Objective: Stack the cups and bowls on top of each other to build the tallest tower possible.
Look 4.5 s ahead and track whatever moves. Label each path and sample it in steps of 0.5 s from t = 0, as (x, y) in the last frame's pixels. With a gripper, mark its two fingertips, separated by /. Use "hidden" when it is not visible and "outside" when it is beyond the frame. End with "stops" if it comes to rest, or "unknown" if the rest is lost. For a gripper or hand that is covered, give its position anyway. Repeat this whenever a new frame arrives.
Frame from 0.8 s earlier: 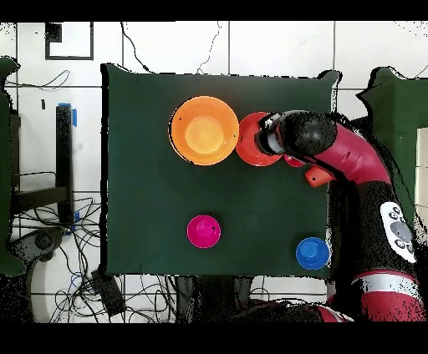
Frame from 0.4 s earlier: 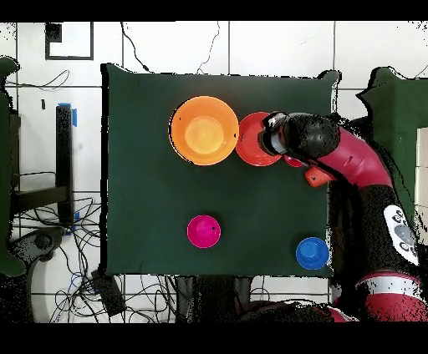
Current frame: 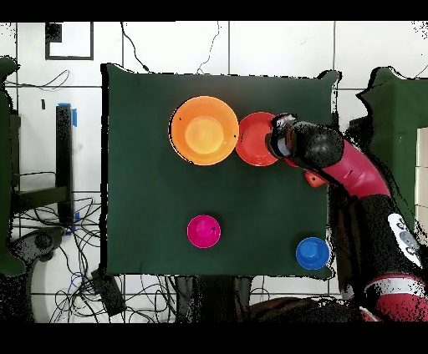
red bowl: (261, 139) (261, 139) (261, 139) (261, 139) (261, 139) (261, 139) (261, 139) (261, 139) (261, 153) (262, 156)
gripper: (277, 123)/(282, 135) (268, 125)/(272, 137) (246, 132)/(249, 143) (243, 137)/(247, 148) (254, 143)/(257, 155) (263, 146)/(266, 158) (263, 152)/(266, 164) (264, 160)/(267, 172) (264, 169)/(267, 180) (265, 169)/(268, 180)

